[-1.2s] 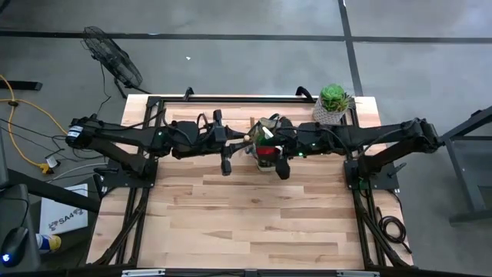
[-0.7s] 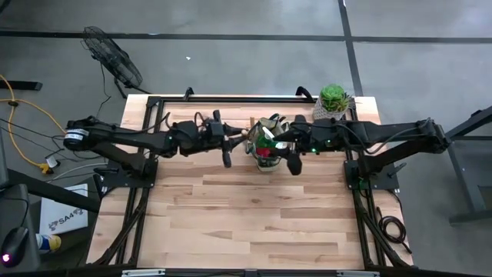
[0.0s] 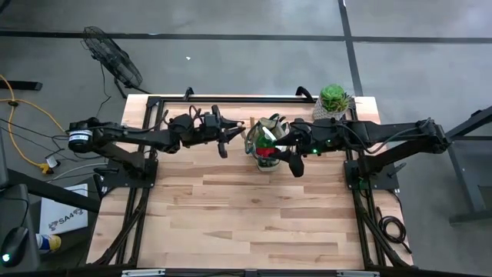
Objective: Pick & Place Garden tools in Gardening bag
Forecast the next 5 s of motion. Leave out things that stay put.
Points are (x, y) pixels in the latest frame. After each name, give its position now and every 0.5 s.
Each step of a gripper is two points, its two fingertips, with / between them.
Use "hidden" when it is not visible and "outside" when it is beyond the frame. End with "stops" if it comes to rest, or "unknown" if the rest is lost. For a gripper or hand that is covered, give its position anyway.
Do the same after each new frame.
robot's left gripper: (244, 123)/(245, 127) (250, 127)/(251, 130) (253, 129)/(253, 132) (251, 128)/(253, 131) (252, 132)/(253, 135) (252, 131)/(253, 134) (252, 129)/(254, 135) (245, 127)/(246, 128) (244, 135)/(244, 135) (244, 132)/(244, 132) (230, 127)/(230, 127)

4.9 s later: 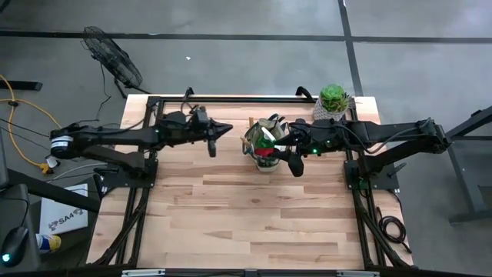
robot's left gripper: (233, 126)/(233, 126) (210, 130)/(210, 130) (194, 137)/(194, 137) (187, 135)/(187, 135) (191, 139)/(191, 139) (194, 141)/(194, 141) (194, 141)/(194, 141) (195, 144)/(195, 144) (196, 150)/(196, 150) stops
robot's right gripper: (271, 155)/(273, 145) (265, 157)/(266, 148) (284, 158)/(283, 151) (306, 152)/(304, 146) (308, 153)/(307, 147) (310, 156)/(308, 150) (309, 157)/(308, 151) (309, 158)/(308, 150) (309, 161)/(308, 152) (310, 166)/(308, 156) (310, 166)/(308, 156)

